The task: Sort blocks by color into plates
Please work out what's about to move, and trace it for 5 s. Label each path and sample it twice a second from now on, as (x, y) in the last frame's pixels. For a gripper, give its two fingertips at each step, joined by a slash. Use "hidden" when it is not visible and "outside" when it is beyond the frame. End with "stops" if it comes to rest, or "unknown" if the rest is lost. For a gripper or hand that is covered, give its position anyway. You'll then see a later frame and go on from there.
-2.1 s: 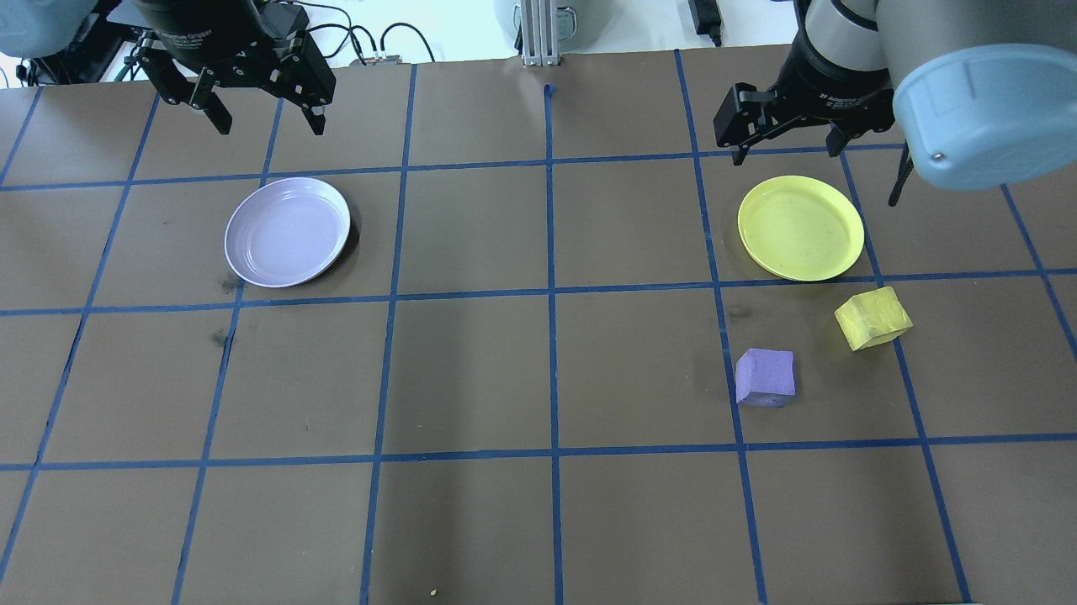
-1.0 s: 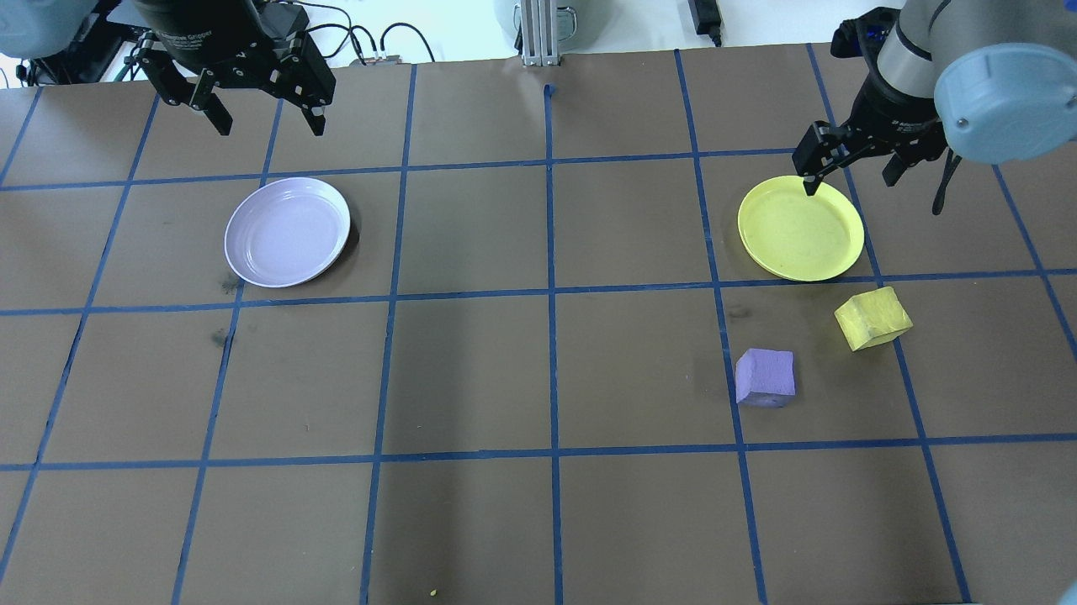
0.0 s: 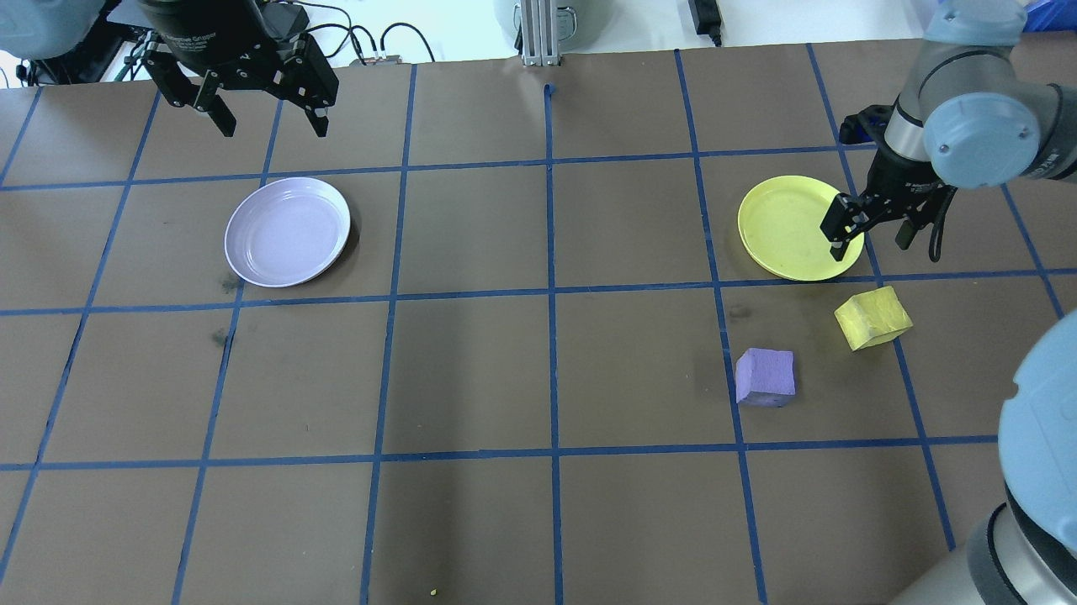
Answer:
yellow block: (873, 318) (873, 318) (872, 319) (874, 304) (886, 247) (874, 198) (842, 198) (811, 214) stops
robot's right gripper: (838, 272)/(898, 261) (842, 308)/(902, 295) (873, 332)/(879, 331) (876, 333)/(876, 333) (890, 269)/(890, 269) (878, 207)/(878, 207) (824, 217)/(855, 217) (791, 219)/(850, 215) (809, 213)/(874, 209) (798, 275)/(872, 282) (771, 341)/(844, 352)

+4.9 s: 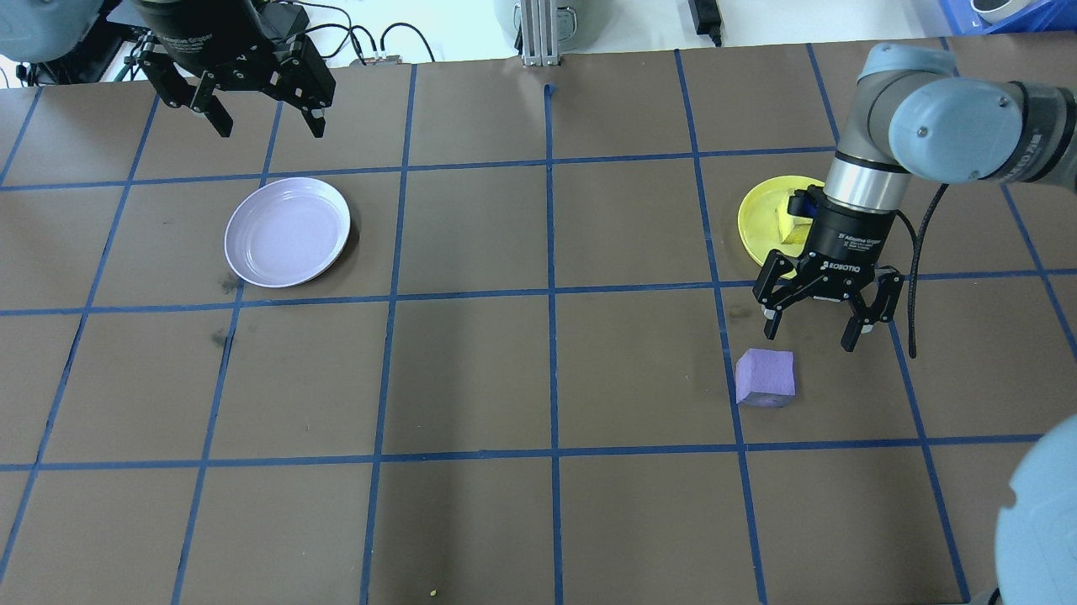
purple block: (766, 376) (766, 376) (766, 376) (765, 376) (762, 374) (760, 356) (721, 325) (576, 310) (504, 333) stops
robot's left gripper: (232, 130)/(318, 130) (232, 131)/(318, 131) (232, 132)/(317, 133) (230, 136)/(316, 137) (227, 136)/(313, 138) (226, 134)/(312, 135) (227, 136)/(313, 136) (223, 134)/(309, 135) (203, 135)/(289, 133) (200, 136)/(286, 134) (212, 136)/(298, 135)
robot's right gripper: (773, 336)/(847, 347) (761, 352)/(831, 363) (738, 357)/(807, 367) (737, 364)/(799, 371) (763, 381)/(763, 381) (763, 357)/(763, 357) (698, 315)/(698, 315) (571, 307)/(571, 307) (495, 329)/(513, 341) (468, 313)/(519, 347) (495, 246)/(553, 278)

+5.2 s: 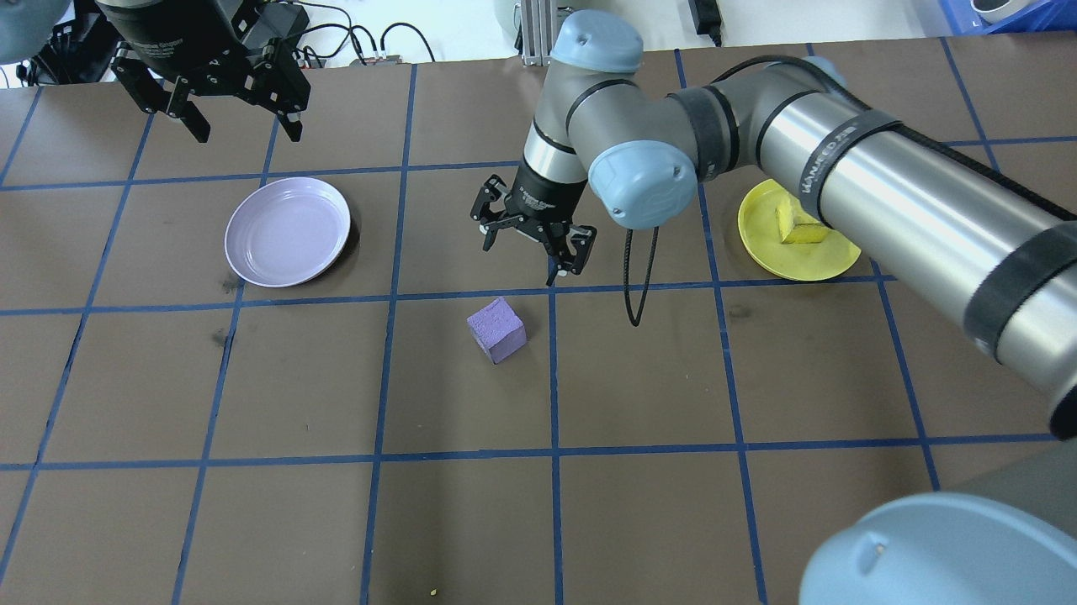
purple block: (496, 329) (496, 329) (496, 329) (496, 329) (496, 329) (496, 329) (496, 329) (496, 330) (492, 334) (476, 330) (399, 282)
robot's left gripper: (233, 136)/(318, 136) (306, 163)/(390, 154) (358, 229)/(435, 204) (391, 283)/(457, 244) (426, 302)/(488, 267) (447, 296)/(505, 267) (457, 322)/(513, 295) (475, 332)/(500, 321) (485, 324)/(489, 322) (469, 318)/(471, 317) (376, 253)/(384, 252)
robot's right gripper: (521, 227)/(582, 258) (645, 188)/(718, 200) (764, 158)/(843, 150) (780, 148)/(862, 137) (786, 150)/(869, 138) (789, 156)/(872, 143) (793, 154)/(877, 140) (795, 148)/(880, 134) (799, 147)/(886, 134) (793, 150)/(880, 136) (789, 161)/(874, 147)

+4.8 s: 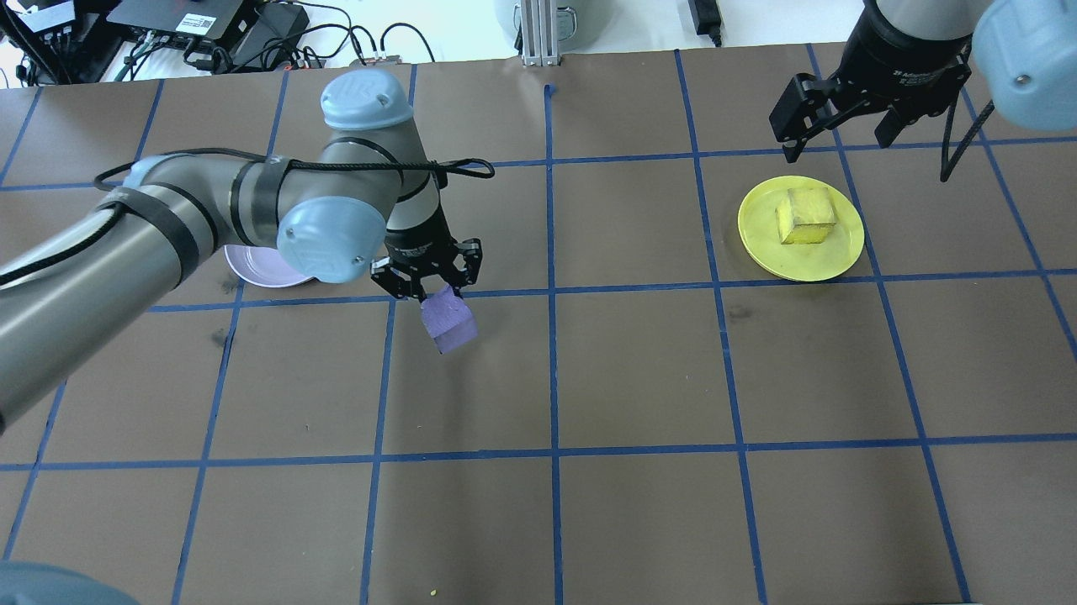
purple block: (448, 319) (330, 230) (264, 210) (271, 209) (280, 212) (287, 214) stops
robot's left gripper: (416, 286)/(419, 286) (326, 211)/(333, 211) (262, 194)/(268, 194) (259, 185)/(285, 188) (252, 191)/(303, 196) (261, 184)/(314, 188) (265, 160)/(327, 159) (247, 136)/(328, 127) (227, 159)/(315, 151) stops
robot's right gripper: (790, 159)/(876, 145) (788, 162)/(874, 148) (789, 163)/(874, 149) (789, 163)/(874, 149) (789, 166)/(874, 152) (789, 167)/(873, 153) (788, 167)/(873, 153) (787, 174)/(871, 160) (784, 184)/(867, 170) stops

